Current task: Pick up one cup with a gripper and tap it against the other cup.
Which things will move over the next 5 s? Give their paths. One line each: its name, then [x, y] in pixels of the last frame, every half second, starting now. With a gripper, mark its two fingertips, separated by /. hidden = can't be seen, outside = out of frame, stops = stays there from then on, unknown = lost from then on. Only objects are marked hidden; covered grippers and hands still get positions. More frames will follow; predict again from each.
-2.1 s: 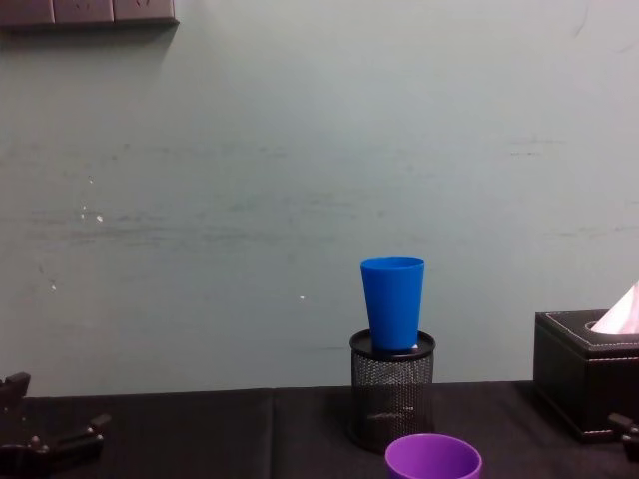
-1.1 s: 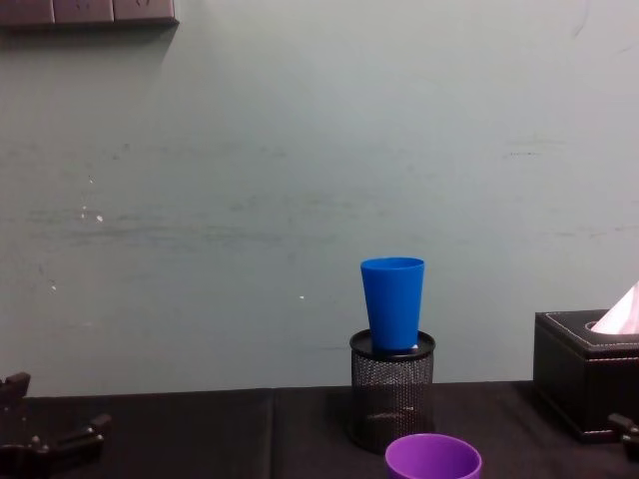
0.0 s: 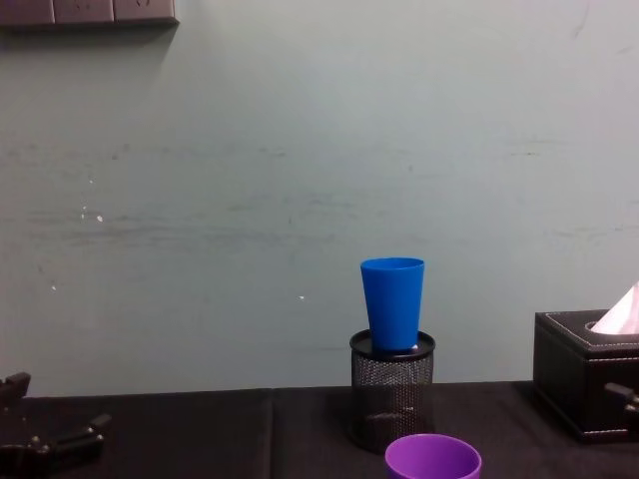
right gripper: [610, 392]/[637, 361] [587, 446]/[622, 407] [539, 477]/[583, 443] [466, 477]/[522, 456] [417, 477]/[477, 449] [390, 477]/[449, 445] [380, 477]/[434, 445] [380, 477]/[426, 444] [380, 477]/[426, 444] stops

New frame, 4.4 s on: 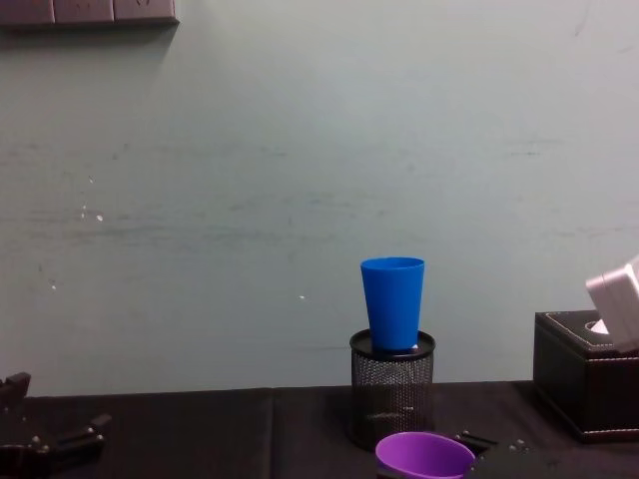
purple plastic cup: [423, 477] [422, 477] [419, 476] [412, 462] [407, 447] [409, 431] [408, 407] [404, 376] [402, 367] stops
right gripper: [380, 477]/[424, 445] [380, 477]/[423, 442] [377, 470]/[419, 432] [368, 445]/[411, 407] [363, 428]/[407, 390] [364, 411]/[408, 373] [360, 384]/[407, 346] [357, 351]/[406, 317] [355, 342]/[404, 308] stops

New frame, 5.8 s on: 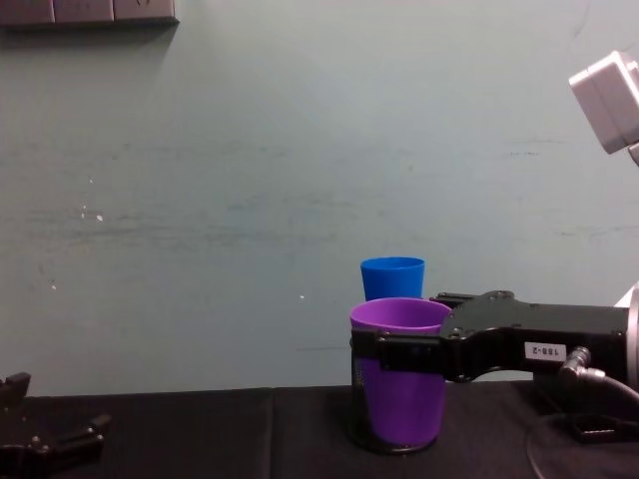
purple plastic cup: [402, 368] [402, 368] [402, 368] [402, 368] [402, 368] [408, 367] [429, 357] [419, 334] [414, 325] [411, 320] [409, 313]
right gripper: [355, 343]/[404, 309] [355, 343]/[404, 309] [355, 343]/[404, 309] [355, 343]/[404, 309] [355, 343]/[404, 309] [362, 342]/[410, 309] [386, 330]/[430, 304] [379, 306]/[421, 289] [376, 297]/[416, 283] [374, 292]/[413, 279] [373, 286]/[411, 274]

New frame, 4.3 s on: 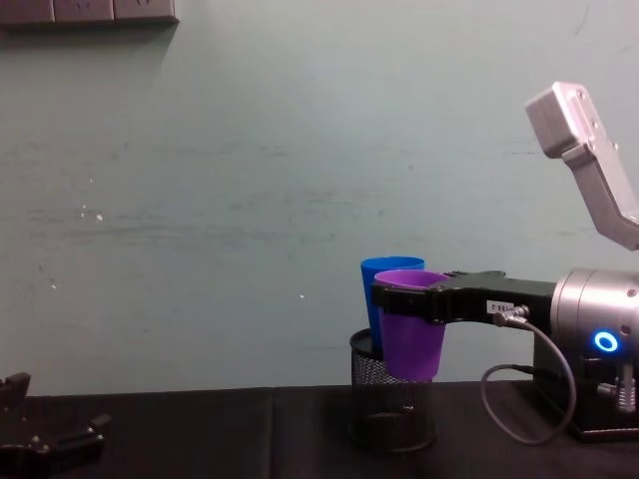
purple plastic cup: [412, 322] [410, 315] [406, 309] [399, 300] [400, 291] stops
right gripper: [374, 294]/[414, 281] [373, 288]/[412, 276] [370, 282]/[408, 270] [365, 274]/[402, 263] [366, 265]/[403, 255] stops

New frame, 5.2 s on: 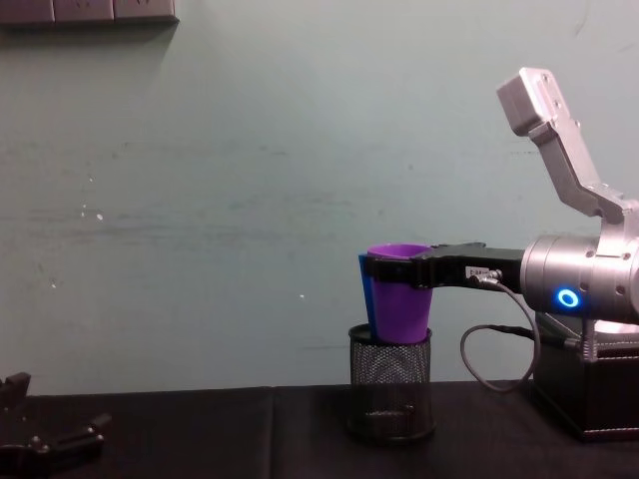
purple plastic cup: [400, 291] [400, 291] [400, 291] [403, 292] [406, 293] [414, 309] [430, 350] [444, 402] [444, 442] [446, 465] [447, 477]
right gripper: [366, 265]/[403, 255] [366, 265]/[403, 255] [366, 265]/[403, 255] [368, 266]/[406, 255] [370, 266]/[409, 255] [376, 282]/[417, 268] [389, 325]/[431, 303] [399, 379]/[444, 348] [401, 424]/[443, 388] [404, 449]/[446, 411] [404, 462]/[447, 424]

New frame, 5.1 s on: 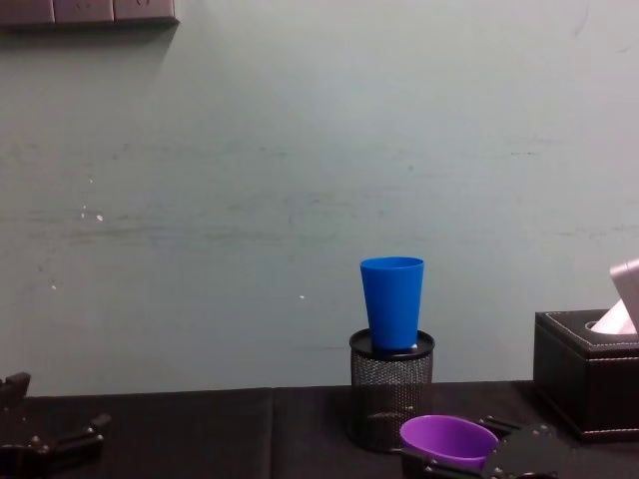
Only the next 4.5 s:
right gripper: [404, 464]/[447, 426] [405, 469]/[447, 431] [401, 464]/[458, 421] [416, 414]/[477, 375] [477, 347]/[552, 321] [494, 348]/[573, 325] [512, 348]/[594, 328] [522, 348]/[606, 330] stops

